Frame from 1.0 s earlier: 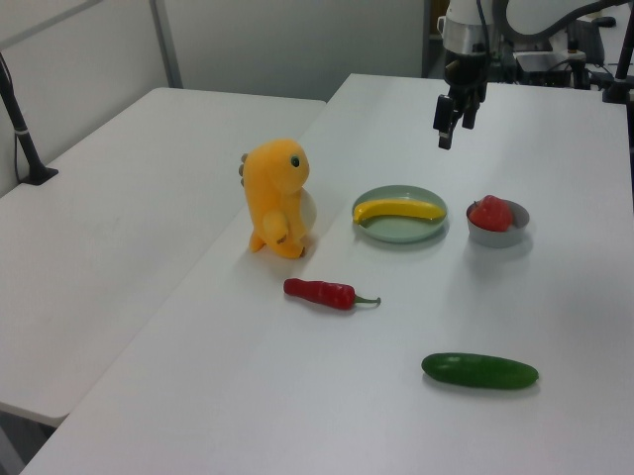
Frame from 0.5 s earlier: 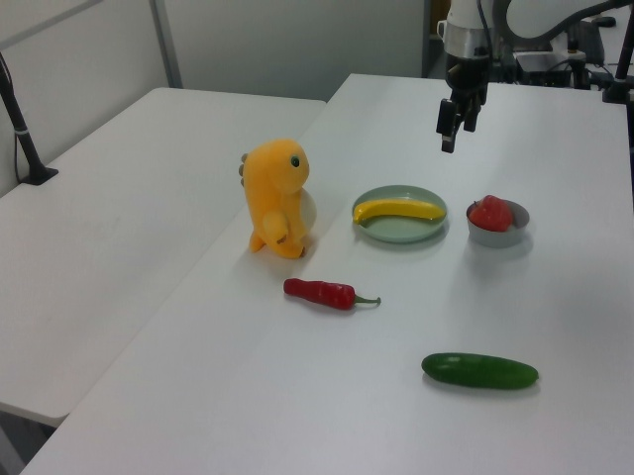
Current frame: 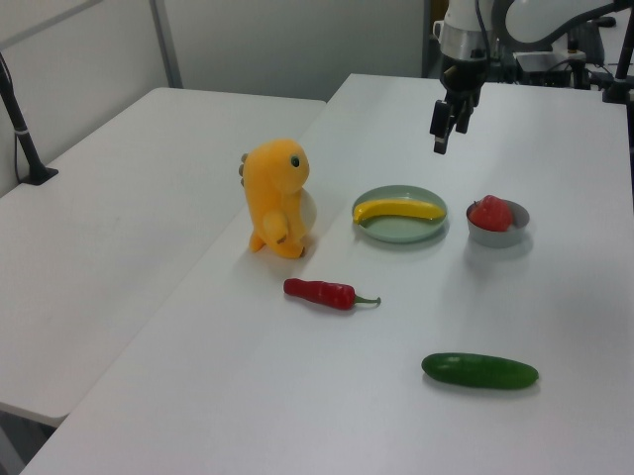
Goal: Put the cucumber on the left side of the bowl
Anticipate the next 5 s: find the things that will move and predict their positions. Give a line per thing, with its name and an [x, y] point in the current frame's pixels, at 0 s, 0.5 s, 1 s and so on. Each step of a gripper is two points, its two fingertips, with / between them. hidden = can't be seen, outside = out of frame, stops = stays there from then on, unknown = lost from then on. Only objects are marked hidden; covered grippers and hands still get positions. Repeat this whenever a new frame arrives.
green cucumber: [479, 371] [479, 371] [479, 371] [479, 371] [479, 365] [464, 343] [442, 303] [450, 268] [474, 257] [480, 259] [480, 265]
gripper: [461, 135]/[441, 154] [446, 169]/[432, 191] [459, 230]/[449, 259] [481, 313]/[477, 349] [485, 345]/[486, 385] [477, 353]/[478, 374] [439, 298]/[434, 315] [458, 258]/[450, 274] [484, 260]/[478, 277] [488, 249]/[478, 273] [475, 232]/[461, 261]

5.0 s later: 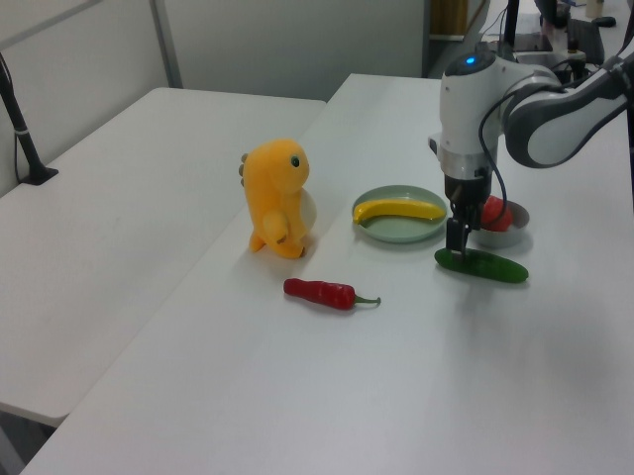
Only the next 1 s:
gripper: [475, 232]/[461, 261] [447, 201]/[430, 227] [468, 138]/[447, 162]

